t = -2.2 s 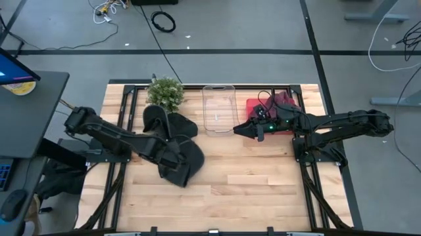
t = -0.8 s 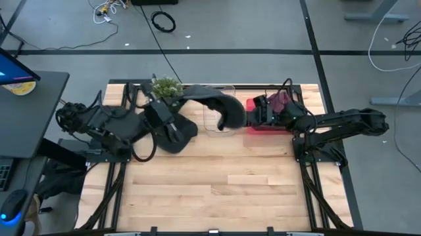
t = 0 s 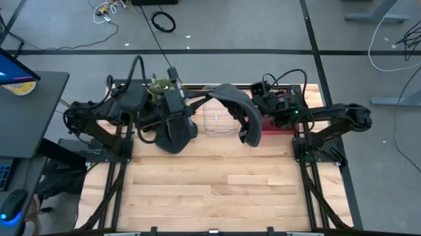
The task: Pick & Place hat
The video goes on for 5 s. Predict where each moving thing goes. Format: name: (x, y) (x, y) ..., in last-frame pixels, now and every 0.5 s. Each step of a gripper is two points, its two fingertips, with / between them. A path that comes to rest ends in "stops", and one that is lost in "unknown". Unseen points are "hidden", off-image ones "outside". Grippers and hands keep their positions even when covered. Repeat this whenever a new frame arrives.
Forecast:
dark gray baseball cap: (237, 110) (243, 109) (244, 101) (245, 92) (244, 89) (241, 89) (243, 90) (239, 86) (236, 86) (232, 86) (229, 88)
robot's left gripper: (216, 92)/(216, 93) (216, 90)/(217, 91) (212, 82)/(216, 91) (201, 83)/(209, 99) (208, 91)/(212, 107) (222, 86)/(225, 101) (222, 90)/(222, 91) (219, 88)/(219, 89) (210, 89)/(210, 90) (199, 89)/(199, 90) (210, 81)/(210, 82)
robot's right gripper: (253, 99)/(234, 105) (266, 103)/(250, 105) (256, 105)/(255, 105) (271, 90)/(270, 90) (258, 77)/(258, 77) (254, 78)/(254, 78) (254, 79)/(253, 79) (260, 78)/(245, 80) (249, 75)/(239, 80) (261, 76)/(256, 78) (266, 96)/(265, 96)

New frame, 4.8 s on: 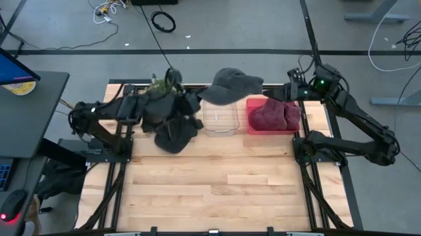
dark gray baseball cap: (230, 86) (227, 92) (224, 96) (221, 98) (219, 96) (218, 94) (218, 98) (216, 105) (214, 107) (214, 106) (212, 103)
robot's left gripper: (208, 86)/(209, 86) (202, 85)/(202, 85) (213, 92)/(213, 92) (210, 91)/(210, 91) (209, 92)/(209, 93) (208, 89)/(208, 89) (213, 91)/(213, 91) (213, 99)/(213, 99) (212, 100)/(212, 101) (210, 98)/(209, 99) (206, 96)/(207, 97)
robot's right gripper: (264, 92)/(262, 93) (264, 100)/(263, 100) (256, 107)/(256, 106) (254, 110)/(254, 108) (252, 111)/(252, 110) stops

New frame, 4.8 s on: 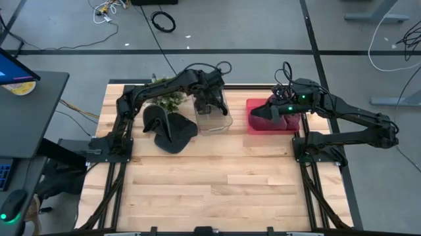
robot's left gripper: (207, 97)/(207, 98) (205, 95)/(206, 96) (205, 97)/(206, 98) (206, 95)/(208, 102) (203, 88)/(203, 100) (186, 109)/(181, 119) (172, 130)/(167, 138) (169, 117)/(164, 124) (171, 112)/(166, 120) (170, 114)/(164, 121) (166, 114)/(160, 120)
robot's right gripper: (251, 113)/(251, 111) (251, 113)/(251, 111) (250, 113)/(251, 111) (250, 114)/(251, 112) (250, 114)/(251, 112) (251, 118)/(251, 115) (249, 121)/(250, 119) (244, 125)/(245, 122) stops

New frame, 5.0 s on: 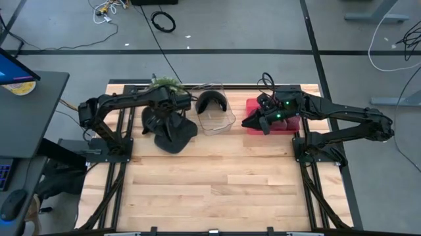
black baseball cap: (156, 122) (154, 123) (166, 119) (189, 106) (203, 103) (209, 100) (211, 101) (214, 102) (226, 94) (264, 79) (284, 73)
robot's left gripper: (166, 114)/(160, 120) (160, 115)/(158, 117) (164, 112)/(164, 112) (177, 93)/(177, 93) (185, 91)/(185, 92) (192, 87)/(192, 88) (194, 91)/(193, 92) (198, 93)/(198, 95) (198, 78)/(199, 92) (200, 75)/(202, 91) (230, 73)/(230, 91)
robot's right gripper: (242, 125)/(242, 122) (241, 125)/(242, 122) (241, 124)/(242, 122) (239, 120)/(239, 117) (238, 109)/(237, 100) (230, 108)/(230, 92) (225, 103)/(225, 93) (227, 91)/(227, 90) (233, 89)/(233, 88) (278, 70)/(277, 69) (305, 62)/(302, 61)

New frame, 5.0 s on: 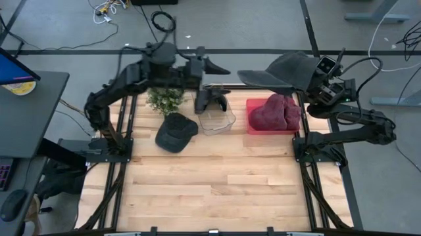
black baseball cap: (284, 73) (283, 77) (276, 80) (258, 82) (243, 84) (235, 89) (229, 97) (225, 105) (220, 107) (215, 108) (211, 109)
robot's left gripper: (230, 73)/(230, 91) (243, 72)/(243, 90) (245, 78)/(245, 82) (235, 82)/(235, 83) (218, 80)/(219, 80) (217, 81)/(217, 81) (211, 85)/(211, 85) (216, 96)/(216, 96) (210, 98)/(210, 99) (207, 99)/(207, 99) (205, 101)/(205, 101)
robot's right gripper: (305, 62)/(302, 61) (303, 66)/(301, 65) (293, 68)/(291, 66) (271, 70)/(270, 69) (271, 70)/(268, 65) (279, 75)/(282, 60) (279, 88)/(281, 78) (278, 87)/(279, 81) (276, 87)/(277, 82) (272, 89)/(273, 84) (271, 89)/(273, 84)

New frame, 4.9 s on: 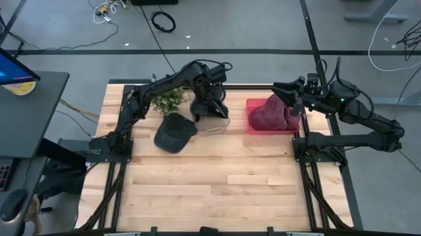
dark gray baseball cap: (206, 103) (204, 102) (201, 101) (199, 100) (197, 100) (194, 98) stops
black baseball cap: (211, 109) (210, 107) (208, 106) (206, 105) stops
clear plastic bin: (209, 109) (207, 108) (206, 107) (204, 106) (203, 106) (200, 104) stops
robot's left gripper: (205, 101)/(205, 102) (199, 99)/(199, 99) (199, 100)/(199, 100) (203, 96)/(203, 97) (204, 102)/(204, 102) (199, 94)/(199, 96) (201, 93)/(201, 98) (197, 87)/(198, 96) (193, 80)/(195, 90) (198, 92)/(198, 103) (200, 118)/(197, 130)

